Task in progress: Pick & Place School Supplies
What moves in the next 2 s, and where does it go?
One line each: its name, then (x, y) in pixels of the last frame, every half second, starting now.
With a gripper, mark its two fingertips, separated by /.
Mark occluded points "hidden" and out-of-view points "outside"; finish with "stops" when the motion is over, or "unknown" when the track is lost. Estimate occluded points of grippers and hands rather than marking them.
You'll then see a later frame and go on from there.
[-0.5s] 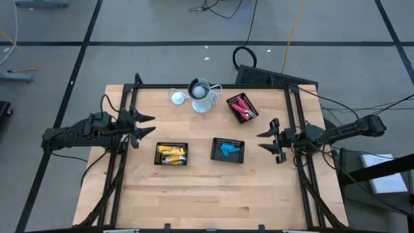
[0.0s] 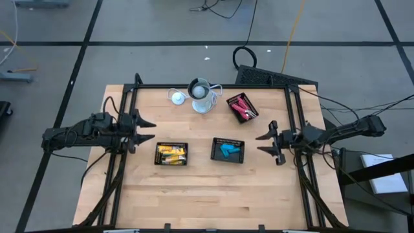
robot's left gripper: (157, 125)/(157, 135) (157, 131)/(155, 141) (157, 136)/(153, 146) (157, 134)/(154, 144) (160, 129)/(157, 139)
robot's right gripper: (256, 146)/(255, 139) (263, 155)/(260, 147) (261, 149)/(259, 142) (268, 160)/(263, 153) (266, 157)/(262, 149)

